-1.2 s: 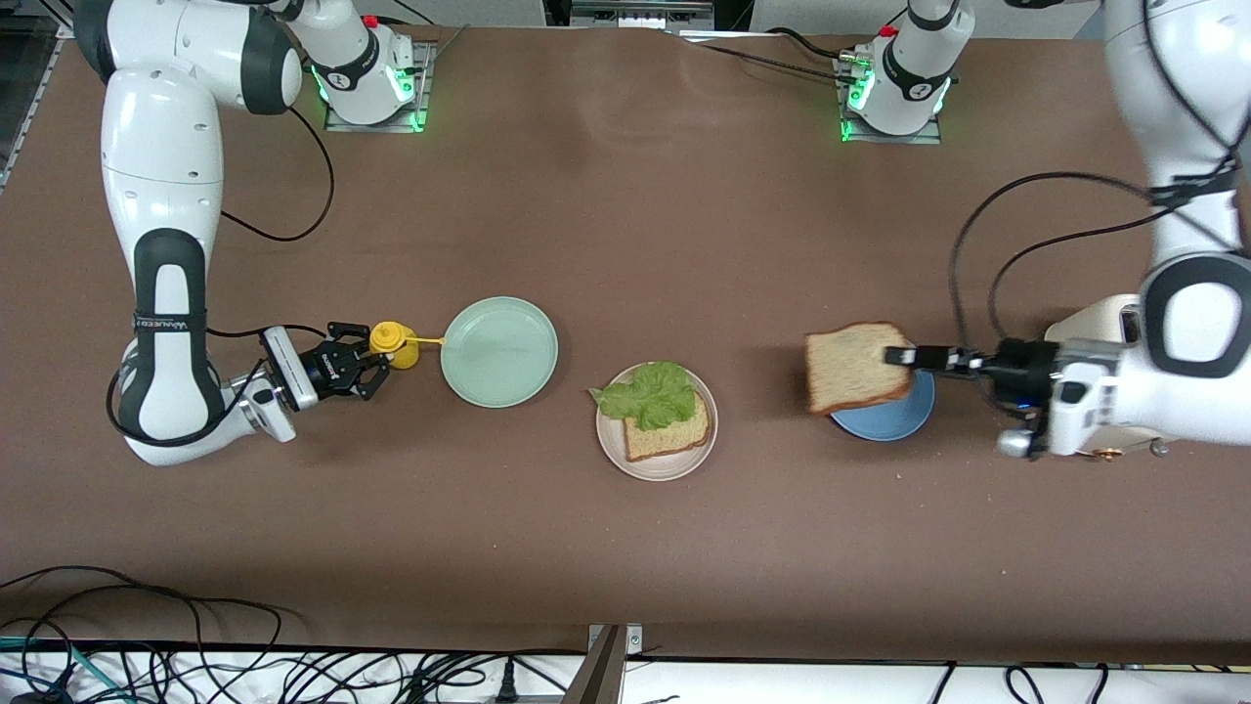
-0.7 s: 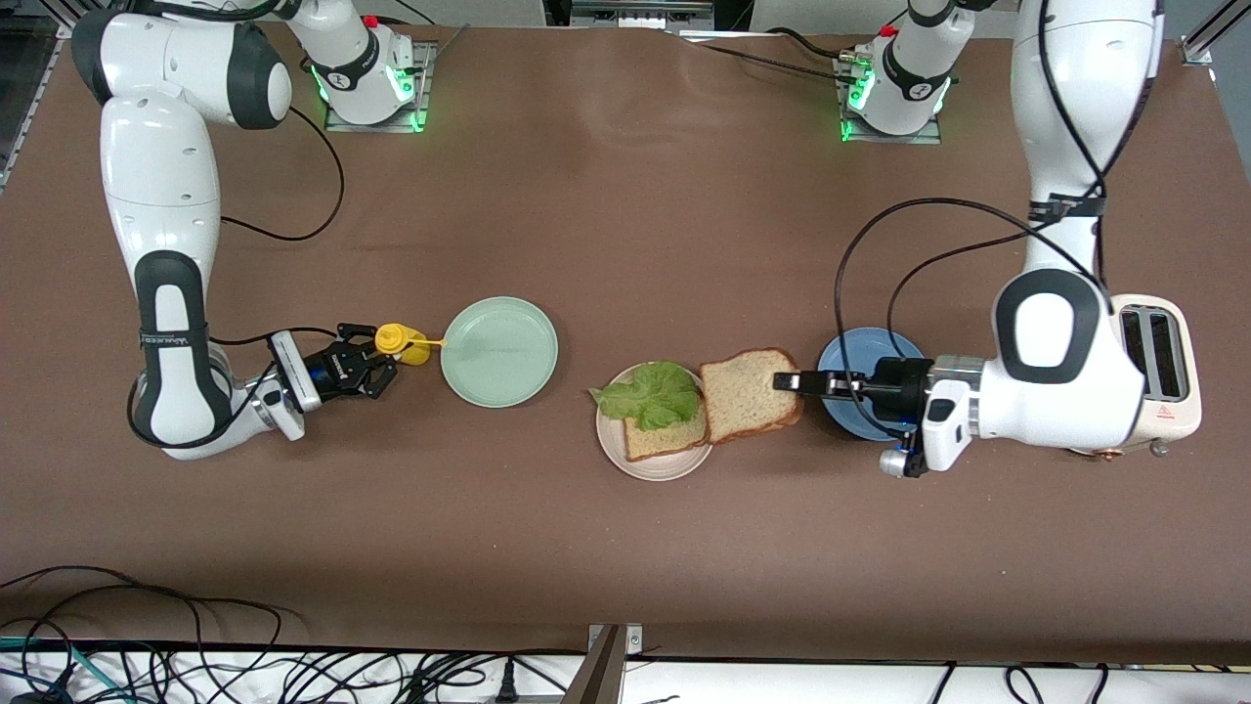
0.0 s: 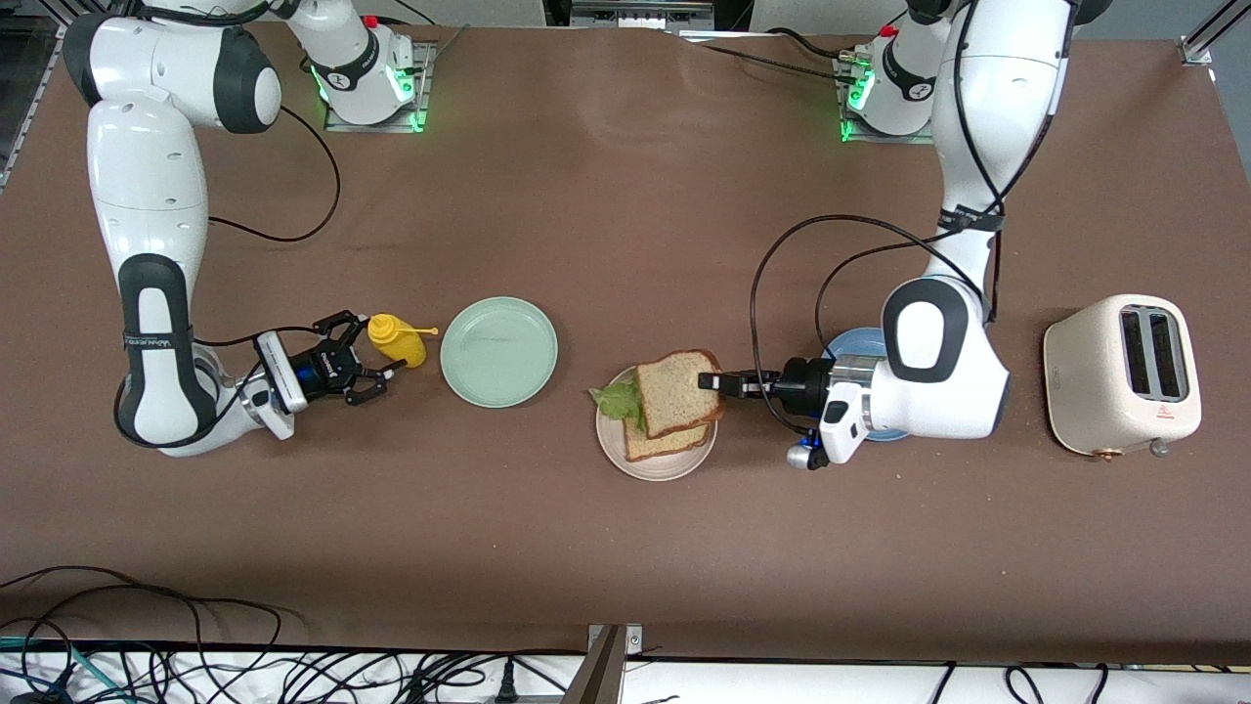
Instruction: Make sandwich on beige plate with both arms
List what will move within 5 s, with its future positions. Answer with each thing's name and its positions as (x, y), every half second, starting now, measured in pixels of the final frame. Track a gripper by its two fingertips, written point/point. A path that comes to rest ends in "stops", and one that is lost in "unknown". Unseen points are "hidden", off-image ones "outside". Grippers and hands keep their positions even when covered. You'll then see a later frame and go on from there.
bread slice: (678, 393) (651, 397) (655, 401) (665, 404) stops
robot's left gripper: (700, 379)/(703, 379) (667, 382)/(670, 381) (671, 391)/(682, 388) (700, 406)/(737, 401) (767, 395)/(814, 398) (866, 376)/(922, 381) (961, 359)/(1025, 362) (1005, 351)/(1074, 350) (1066, 332)/(1139, 331) (1082, 282)/(1163, 293) (1090, 248)/(1173, 255)
robot's right gripper: (405, 358)/(386, 317) (366, 361)/(343, 313) (311, 356)/(286, 305) (275, 346)/(257, 298) (243, 349)/(238, 301) (191, 342)/(217, 296) (137, 289)/(198, 259) (81, 269)/(157, 262) (89, 232)/(160, 231) (62, 213)/(139, 212) (73, 214)/(154, 212)

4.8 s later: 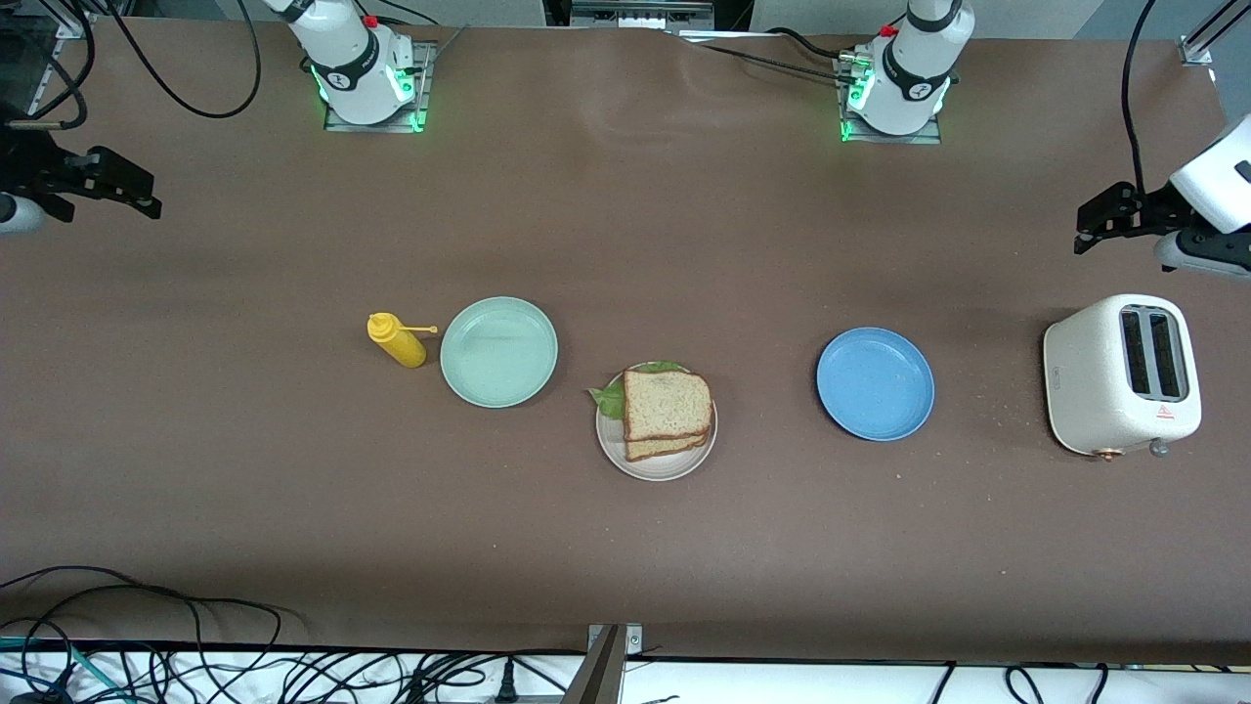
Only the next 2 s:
robot's left gripper: (1081, 247)/(1162, 263) (1098, 251)/(1182, 252) (1096, 239)/(1180, 242) (1087, 246)/(1169, 250) (1089, 247)/(1171, 250)

